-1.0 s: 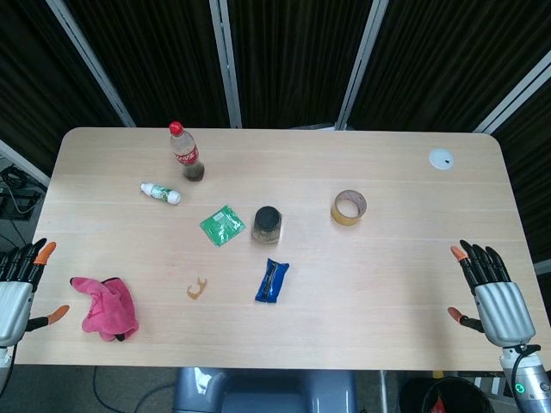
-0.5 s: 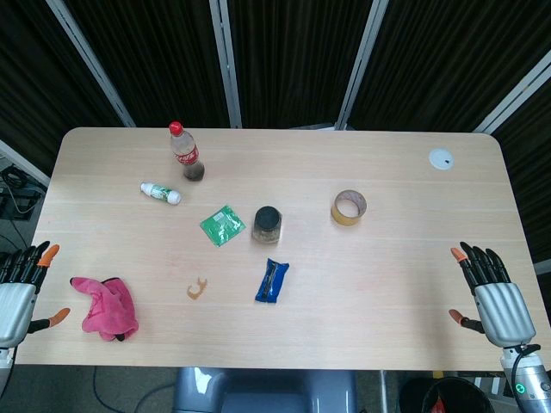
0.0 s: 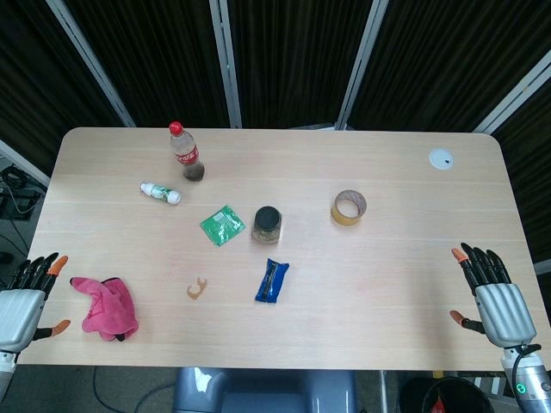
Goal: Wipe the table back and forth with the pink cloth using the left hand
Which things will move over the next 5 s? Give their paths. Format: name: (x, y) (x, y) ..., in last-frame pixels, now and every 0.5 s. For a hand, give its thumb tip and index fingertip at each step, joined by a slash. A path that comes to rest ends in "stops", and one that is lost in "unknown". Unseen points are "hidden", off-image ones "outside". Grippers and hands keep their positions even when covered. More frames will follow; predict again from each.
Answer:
pink cloth: (108, 308) (108, 308) (108, 308) (108, 308) (116, 306) (146, 282) (184, 281) (207, 289) (215, 299) (209, 298) (171, 279)
left robot hand: (69, 322)/(66, 257) (80, 342)/(93, 280) (90, 336)/(103, 280) (97, 334)/(107, 286) (110, 324)/(116, 287) (131, 295)/(134, 264) (170, 295)/(175, 263) (191, 305)/(199, 276) (200, 319)/(209, 290) (192, 316)/(202, 288) (149, 295)/(157, 266)

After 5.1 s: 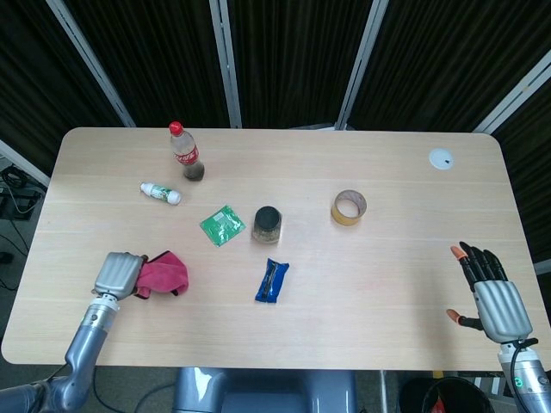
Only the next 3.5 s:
pink cloth: (162, 274) (177, 280) (214, 292) (210, 286) (170, 261) (152, 243) (159, 256) (158, 257)
left robot hand: (139, 290)/(146, 261) (158, 296)/(167, 267) (198, 310)/(210, 281) (192, 303)/(203, 273) (152, 277)/(159, 246) (137, 259)/(138, 221) (142, 261)/(147, 209) (134, 262)/(134, 205)

